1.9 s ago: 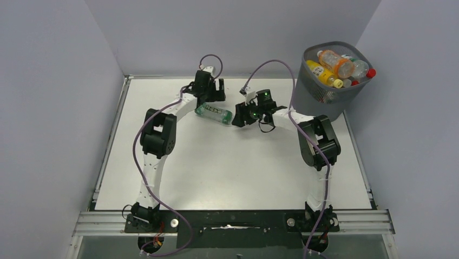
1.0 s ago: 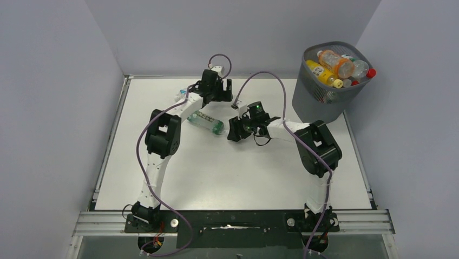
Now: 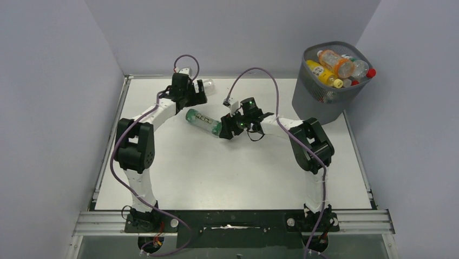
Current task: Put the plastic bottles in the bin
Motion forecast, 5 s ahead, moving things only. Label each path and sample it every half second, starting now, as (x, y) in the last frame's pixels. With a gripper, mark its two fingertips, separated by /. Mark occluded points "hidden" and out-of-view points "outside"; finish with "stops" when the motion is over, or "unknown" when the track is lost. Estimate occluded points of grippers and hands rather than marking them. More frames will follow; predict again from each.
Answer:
green-label plastic bottle: (205, 122) (208, 122) (244, 79) (280, 37) (302, 44) (315, 49) (316, 53) (316, 58) (317, 62) stops
robot's left gripper: (190, 102)/(206, 99) (190, 103)/(205, 100) (182, 96)/(197, 92) (182, 97)/(198, 93) (183, 97)/(198, 92) (186, 99)/(201, 94) stops
robot's right gripper: (221, 135)/(228, 130) (224, 134)/(227, 132) (237, 110)/(242, 107) (289, 62)/(296, 60) (311, 72)/(318, 72) (321, 76)/(329, 75) (321, 77)/(328, 76) (329, 76)/(335, 77) (327, 77)/(333, 79) (324, 73)/(338, 76) (328, 67)/(348, 72)

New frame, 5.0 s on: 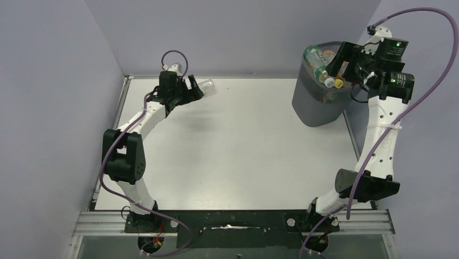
robot's left gripper: (187, 99)/(202, 94) (187, 98)/(202, 94) (181, 92)/(197, 88) (160, 90)/(176, 85) (168, 93)/(183, 89) (174, 103)/(188, 98) (186, 104)/(201, 101) (177, 77)/(192, 74) (178, 86)/(193, 84) (182, 87)/(196, 85) (192, 96)/(205, 95)
robot's right gripper: (327, 67)/(349, 72) (305, 97)/(328, 96) (282, 142)/(298, 138) (279, 148)/(293, 142) (277, 151)/(290, 146) (274, 149)/(287, 144) (272, 150)/(285, 144) (270, 149)/(283, 143) (266, 150)/(279, 145) (254, 154)/(268, 148) (249, 158)/(263, 151)

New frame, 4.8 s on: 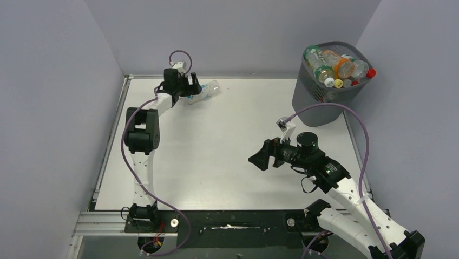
clear bottle with blue and white label: (202, 93) (207, 96) (207, 96) (208, 96) (208, 97) (209, 98) (217, 102) (230, 109) (244, 114) (248, 116) (250, 116)
robot's left gripper: (187, 90)/(201, 89) (197, 100)/(212, 100) (196, 99)/(211, 98) (198, 97)/(213, 97) (200, 101)/(210, 102) (201, 102)/(210, 102) (210, 106)/(219, 105) (222, 118)/(229, 117) (237, 124)/(240, 123) (242, 122)/(239, 120) (246, 127)/(243, 123)
robot's right gripper: (250, 158)/(263, 151) (249, 158)/(263, 151) (248, 159)/(262, 152) (247, 159)/(261, 152) (246, 159)/(261, 152) (245, 159)/(259, 152) (243, 160)/(258, 153) (243, 159)/(257, 153) (254, 125)/(272, 121) (266, 104)/(283, 105) (264, 99)/(279, 100)

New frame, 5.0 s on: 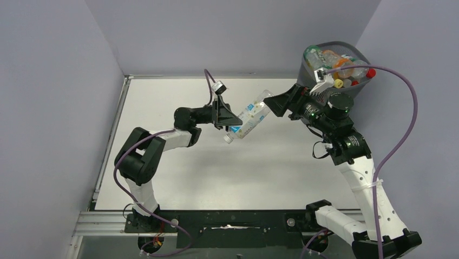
clear bottle with blue and white label: (250, 116) (257, 125) (261, 126) (290, 86) (332, 43) (384, 34) (388, 43) (374, 44) (359, 45) (351, 47) (345, 49)
robot's left gripper: (246, 126)/(243, 123) (251, 129)/(247, 126) (256, 133)/(253, 130) (226, 106)/(222, 103) (225, 112)/(222, 111) (223, 116)/(220, 116) stops
robot's right gripper: (265, 99)/(279, 100) (264, 103)/(276, 106) (266, 102)/(274, 103) (297, 65)/(311, 66) (351, 10)/(373, 16) (424, 0)/(449, 10) (419, 15)/(439, 25) (404, 18)/(421, 28) (378, 26)/(392, 35) (369, 25)/(386, 33) (355, 28)/(373, 34)

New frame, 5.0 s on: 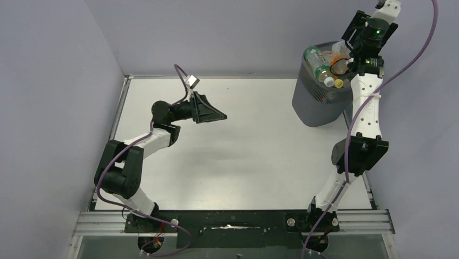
robot's left gripper: (227, 116)/(224, 117) (227, 117)/(224, 117) (226, 111)/(226, 112) (211, 107)/(220, 109) (200, 130)/(213, 128) (180, 127)/(195, 124) (146, 126)/(162, 121) (144, 125)/(160, 121) (140, 127)/(157, 124) (142, 138)/(159, 134) (147, 134)/(164, 132)
robot's right gripper: (355, 28)/(373, 35) (351, 34)/(373, 43) (366, 26)/(393, 39) (336, 83)/(360, 92) (313, 127)/(333, 134) (312, 134)/(332, 141) (315, 131)/(334, 138) (312, 132)/(331, 138) (308, 133)/(328, 137) stops

